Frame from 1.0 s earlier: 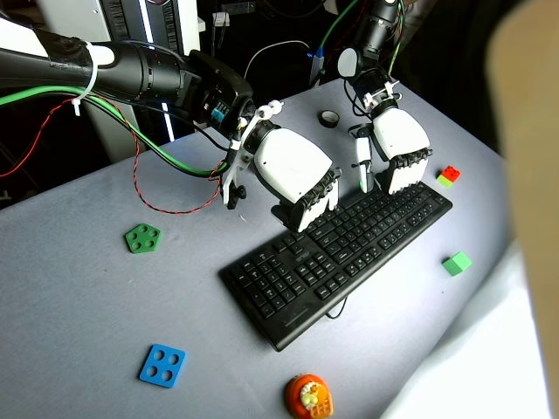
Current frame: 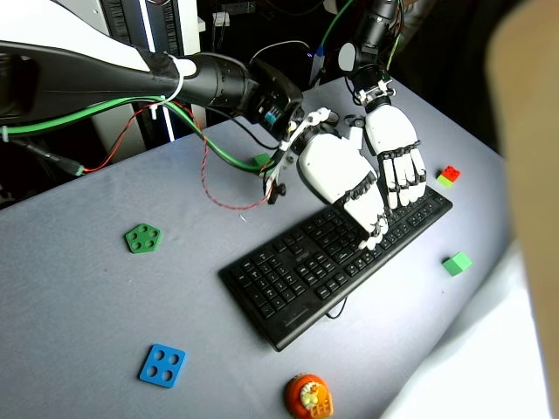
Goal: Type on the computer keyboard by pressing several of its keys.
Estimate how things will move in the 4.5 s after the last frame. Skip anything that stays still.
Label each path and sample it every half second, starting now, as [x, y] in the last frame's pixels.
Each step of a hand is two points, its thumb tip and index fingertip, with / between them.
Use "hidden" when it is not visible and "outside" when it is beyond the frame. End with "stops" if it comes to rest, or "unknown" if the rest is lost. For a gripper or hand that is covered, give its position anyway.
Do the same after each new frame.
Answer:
left white robot hand: [356, 185]/[384, 230] [346, 199]/[374, 234] [351, 203]/[380, 240] [352, 203]/[378, 229] [351, 202]/[378, 231] [345, 199]/[373, 233] [328, 191]/[361, 237] [305, 180]/[339, 238] [296, 183]/[328, 243] [289, 185]/[319, 247]
right white robot hand: [354, 171]/[393, 208] [355, 175]/[393, 209] [356, 175]/[396, 209] [358, 176]/[394, 208] [361, 180]/[399, 213] [364, 189]/[407, 221] [365, 196]/[408, 224] [366, 198]/[408, 224] [370, 195]/[416, 221] [374, 193]/[422, 219]

